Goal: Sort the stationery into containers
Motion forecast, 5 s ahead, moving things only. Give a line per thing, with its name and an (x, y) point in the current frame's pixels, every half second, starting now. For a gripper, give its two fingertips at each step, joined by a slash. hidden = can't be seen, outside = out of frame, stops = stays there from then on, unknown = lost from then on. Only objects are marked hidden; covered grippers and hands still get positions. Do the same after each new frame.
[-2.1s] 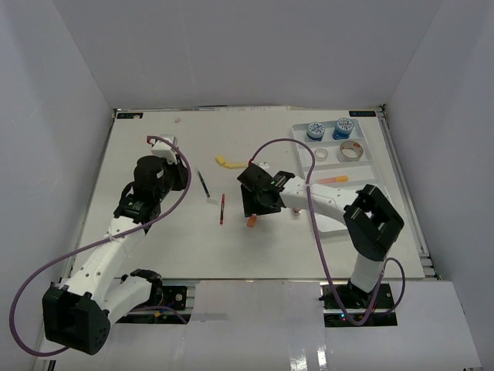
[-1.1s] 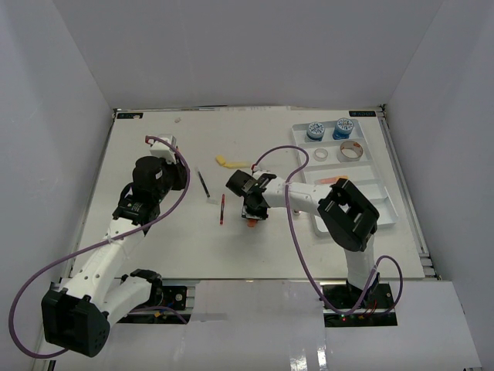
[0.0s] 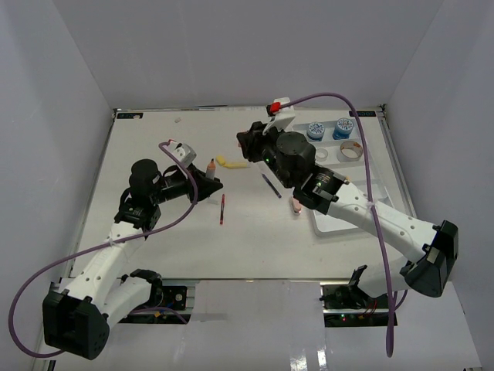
orange highlighter cap: (241, 141) (223, 138) (215, 146) (213, 153) (212, 157) (214, 154) (215, 149) (217, 155) (218, 160) stops
grey-barrelled orange highlighter: (211, 171) (211, 172) (211, 170) (210, 170) (210, 170) (211, 166) (213, 161) (215, 166) stops
robot's left gripper: (220, 181)/(222, 184) (222, 182)/(224, 185) (222, 182)/(223, 184) (221, 181)/(223, 183) (220, 183)/(222, 185) (224, 174)/(226, 177) (227, 171)/(228, 174) (226, 176)/(228, 179) stops
robot's right gripper: (239, 134)/(246, 132) (214, 134)/(220, 131) (211, 141)/(217, 138) (207, 149)/(213, 146) (207, 156)/(213, 153) (210, 150)/(216, 148) (210, 147)/(216, 145) (213, 155)/(219, 152) (215, 157)/(221, 155) stops

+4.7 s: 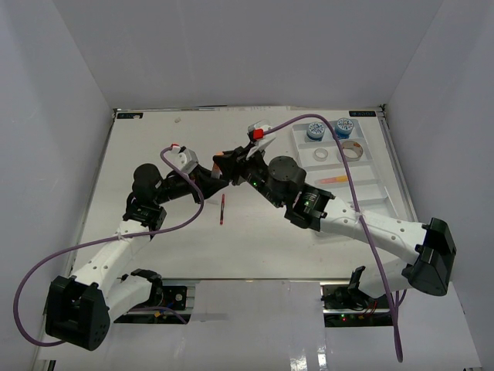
orange highlighter cap: (218, 159) (216, 159) (215, 159) (218, 156) (223, 159) (225, 163) (224, 166) (224, 169) (224, 177) (224, 176) (225, 173)
grey-barrelled orange highlighter: (216, 169) (214, 168) (213, 167) (216, 165) (221, 168) (222, 172) (222, 173) (222, 177) (222, 184) (222, 183) (222, 180)
robot's left gripper: (227, 178)/(229, 182) (227, 176)/(228, 180) (226, 172)/(227, 176) (228, 172)/(230, 176) (234, 180)/(234, 184) (234, 183)/(235, 186) (234, 183)/(235, 187) (234, 186)/(235, 189) (234, 197)/(234, 200) (235, 194)/(234, 197) (235, 188)/(235, 192)
robot's right gripper: (214, 158)/(220, 155) (213, 162)/(220, 158) (211, 174)/(224, 165) (227, 185)/(248, 167) (231, 162)/(244, 138) (215, 162)/(222, 141) (212, 160)/(215, 148) (212, 162)/(213, 157) (213, 174)/(214, 169) (212, 173)/(212, 168) (212, 168)/(213, 163)

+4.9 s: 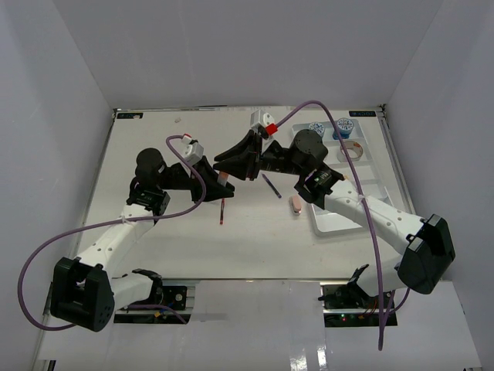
orange highlighter cap: (225, 172) (225, 176) (232, 188) (258, 189) (307, 170) (321, 170) (334, 173) (348, 196) stops
grey-barrelled orange highlighter: (222, 179) (222, 184) (230, 197) (257, 199) (302, 179) (315, 180) (327, 183) (335, 199) stops
robot's left gripper: (235, 189)/(235, 192) (235, 192)/(234, 196) (234, 188)/(233, 203) (232, 180)/(235, 203) (223, 168)/(234, 187) (205, 162)/(224, 173) stops
robot's right gripper: (212, 169)/(213, 164) (214, 171)/(214, 166) (216, 192)/(217, 188) (240, 183)/(242, 179) (312, 155)/(315, 155) (338, 155)/(341, 156) (330, 161)/(333, 162) (331, 157)/(345, 162) (345, 170)/(361, 177) (337, 185)/(353, 192) (329, 187)/(345, 193)

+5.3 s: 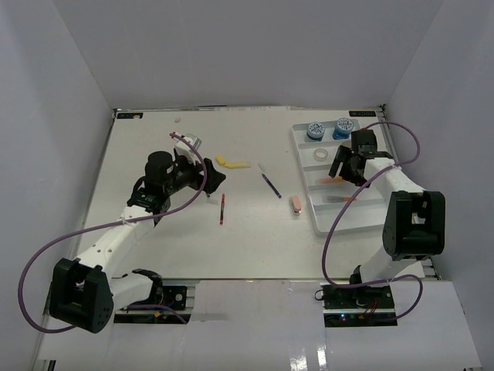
orange highlighter cap: (350, 199) (350, 199) (350, 199) (351, 199) (349, 199) (344, 199) (336, 196) (327, 192) stops
grey-barrelled orange highlighter: (338, 199) (338, 199) (338, 200) (337, 200) (334, 201) (329, 202) (322, 200) (315, 197) stops
robot's right gripper: (334, 176)/(355, 184) (331, 182)/(353, 191) (332, 189)/(352, 196) (335, 191)/(354, 197) (337, 192)/(359, 197) (328, 194)/(348, 199) (320, 191)/(338, 197) (322, 188)/(331, 191) (327, 184)/(327, 184) (328, 179)/(332, 181) (318, 189)/(327, 193)

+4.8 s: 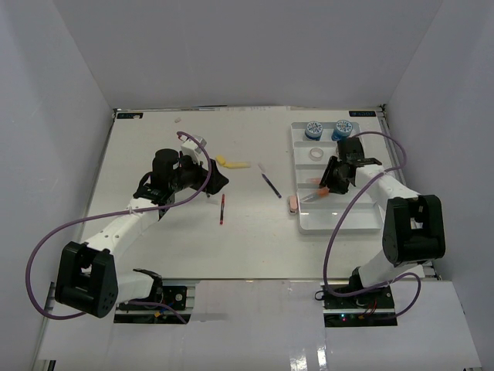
orange highlighter cap: (323, 192) hidden hidden (330, 176) hidden hidden (336, 169) hidden hidden hidden (336, 169)
grey-barrelled orange highlighter: (312, 197) (313, 198) (314, 198) (322, 180) (326, 169) (325, 169) (323, 170) (323, 170) hidden hidden (323, 170)
robot's left gripper: (210, 172)/(228, 180) (210, 172)/(228, 179) (210, 172)/(228, 179) (210, 172)/(228, 179) (210, 172)/(228, 179) (209, 172)/(228, 179) (197, 171)/(218, 172) (190, 172)/(211, 171) (190, 173)/(212, 172) (192, 174)/(213, 173) (205, 168)/(222, 165)
robot's right gripper: (321, 186)/(329, 190) (316, 192)/(326, 198) (320, 192)/(323, 195) (332, 171)/(335, 175) (334, 163)/(337, 168) (328, 160)/(338, 176) (283, 148)/(304, 144) (241, 162)/(251, 146) (237, 176)/(243, 163) (244, 183)/(247, 179) (251, 189)/(255, 185)

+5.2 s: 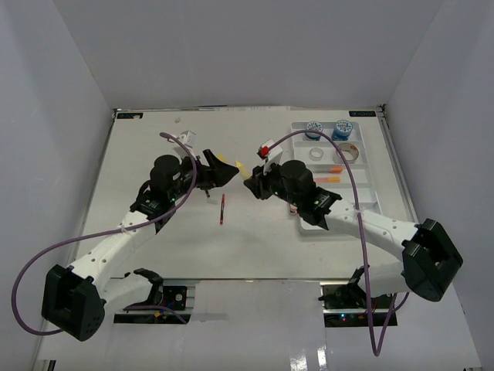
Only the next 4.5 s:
yellow highlighter: (243, 172) (242, 172) (243, 172) (243, 172) (243, 171) (244, 172) (247, 176) (248, 177) stops
robot's left gripper: (222, 170)/(238, 169) (234, 162)/(245, 161) (240, 163)/(251, 162) (246, 162)/(249, 162) (247, 165)/(250, 165) (250, 166)/(252, 166) (252, 166)/(254, 168) (257, 174)/(258, 176) stops
robot's right gripper: (245, 181)/(250, 178) (240, 180)/(245, 177) (241, 178)/(246, 175) (240, 177)/(245, 174) (239, 183)/(246, 179) (237, 188)/(247, 181) (242, 190)/(254, 176) (241, 198)/(246, 181) (239, 196)/(242, 184) (240, 193)/(241, 185)

